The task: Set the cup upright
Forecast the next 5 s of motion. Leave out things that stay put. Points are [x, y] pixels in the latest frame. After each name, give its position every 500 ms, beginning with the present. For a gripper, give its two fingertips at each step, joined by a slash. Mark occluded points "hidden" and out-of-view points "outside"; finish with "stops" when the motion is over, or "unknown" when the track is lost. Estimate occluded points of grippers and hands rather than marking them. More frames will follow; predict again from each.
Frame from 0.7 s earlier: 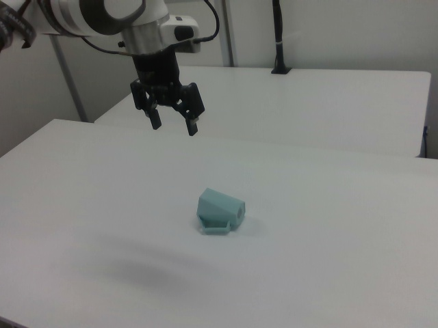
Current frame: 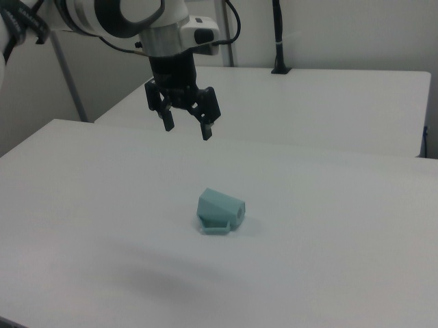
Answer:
gripper: [207, 136]/[172, 128] [199, 133]/[166, 125] [195, 126]/[168, 121] [184, 128]/[164, 135] [176, 141]/[163, 157] [178, 158]/[168, 179] [195, 178]/[187, 201] [212, 185]/[202, 208] [218, 188]/[209, 207] [223, 199]/[220, 206] [226, 198]/[225, 201]

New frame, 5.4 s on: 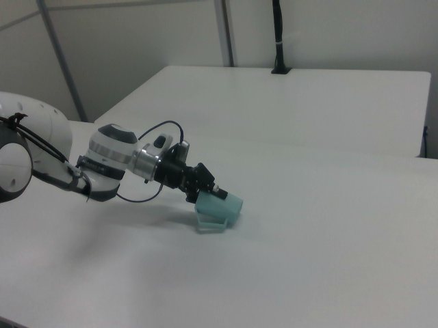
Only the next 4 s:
teal mug: [218, 208] [190, 189] [164, 171] [167, 187] [171, 202] [174, 217] stops
gripper: [225, 197]/[224, 199] [208, 169]/[206, 170] [178, 173]/[176, 173] [187, 203]/[185, 202] [186, 221]/[183, 219] [188, 227]/[186, 225] [189, 227]/[183, 220] [194, 215]/[175, 195] [194, 152]/[172, 134]

